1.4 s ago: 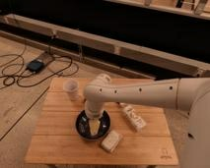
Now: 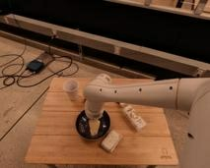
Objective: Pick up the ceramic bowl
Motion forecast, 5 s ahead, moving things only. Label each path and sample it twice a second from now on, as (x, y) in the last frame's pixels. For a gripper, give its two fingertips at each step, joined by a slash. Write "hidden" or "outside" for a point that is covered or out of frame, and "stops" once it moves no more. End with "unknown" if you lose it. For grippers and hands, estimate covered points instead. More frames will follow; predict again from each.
black ceramic bowl: (93, 125) (93, 125) (93, 125) (93, 125) (93, 125) (93, 125) (96, 124) (101, 123) (104, 124) (104, 121) (104, 118)
beige rectangular sponge: (111, 141) (111, 141) (111, 141) (111, 141) (111, 141) (111, 141) (112, 142) (114, 143) (116, 146) stops
robot's right gripper: (93, 135)/(87, 115) (93, 135)/(87, 115) (96, 132)/(89, 113) (97, 126)/(90, 109) (98, 120)/(92, 104) (98, 121)/(92, 106) (97, 116)/(95, 110) (98, 112)/(98, 111) (101, 113)/(101, 112) (99, 109)/(98, 108) (98, 107)/(98, 106)

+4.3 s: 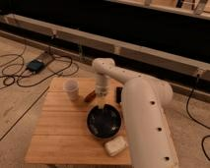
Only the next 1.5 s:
black ceramic bowl: (104, 122) (104, 119) (103, 117) (103, 117)

